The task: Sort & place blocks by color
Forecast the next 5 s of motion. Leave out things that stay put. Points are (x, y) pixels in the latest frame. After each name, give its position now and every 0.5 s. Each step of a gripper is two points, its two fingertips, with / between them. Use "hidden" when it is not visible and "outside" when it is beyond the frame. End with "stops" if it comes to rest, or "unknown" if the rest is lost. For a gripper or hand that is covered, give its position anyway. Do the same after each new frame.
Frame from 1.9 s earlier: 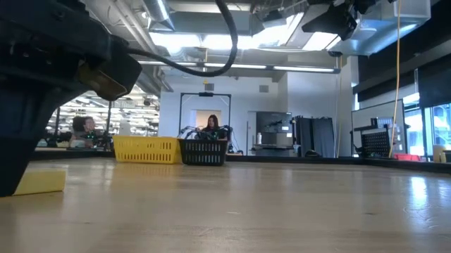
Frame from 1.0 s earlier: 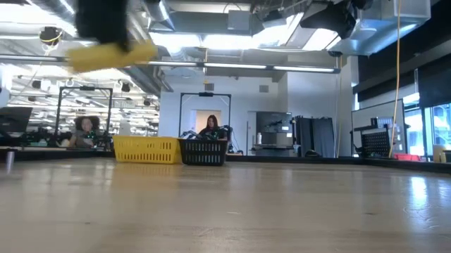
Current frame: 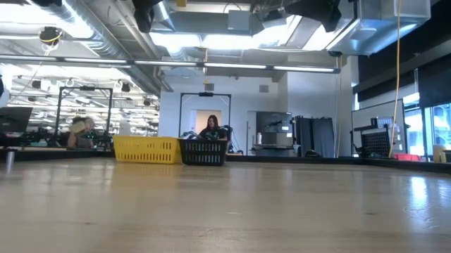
yellow rectangular block: (182, 1) (182, 1) (101, 10) (53, 15) hidden hidden hidden hidden hidden hidden hidden
robot's left gripper: outside outside outside outside outside outside (91, 24)/outside (190, 3)/outside outside stops
robot's right gripper: outside/(286, 11) outside/(286, 11) outside/(286, 12) outside/(286, 13) outside/(286, 13) outside/(286, 13) outside/(286, 13) outside/(286, 12) outside/(287, 14) (447, 15)/outside outside

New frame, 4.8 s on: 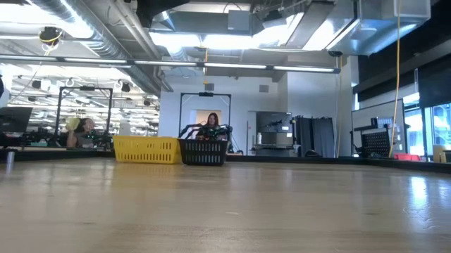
robot's left gripper: outside outside (190, 3)/outside (190, 2)/outside (190, 3)/outside (190, 2)/outside outside outside outside outside outside

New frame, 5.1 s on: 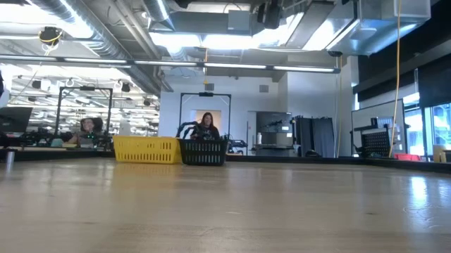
yellow notched block: hidden hidden (178, 8) (162, 3) (161, 3) (93, 18) (42, 30) hidden hidden hidden hidden
robot's left gripper: outside outside (205, 3)/outside (167, 1)/outside (169, 0)/outside outside outside outside outside (91, 46)/(83, 26) (152, 6)/(152, 6)
robot's right gripper: outside outside outside/(250, 0) outside/(297, 23) outside/(288, 9) outside/(288, 10) outside/(288, 13) outside/(288, 18) stops

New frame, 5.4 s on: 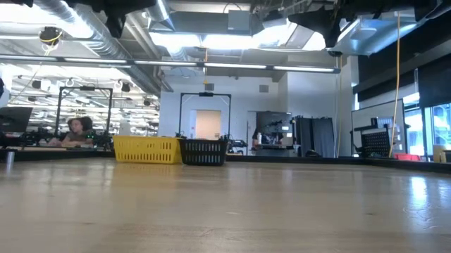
robot's left gripper: (156, 1)/(156, 1) outside (129, 7)/(129, 7) (116, 22)/(116, 22) (112, 76)/(112, 76) (119, 82)/(119, 82) stops
robot's right gripper: outside/(288, 19) outside/(288, 19) outside/(288, 19) outside/(288, 19) outside/(288, 20) outside/(288, 20) outside/(319, 25) (368, 29)/(350, 48) (368, 55)/(351, 68) stops

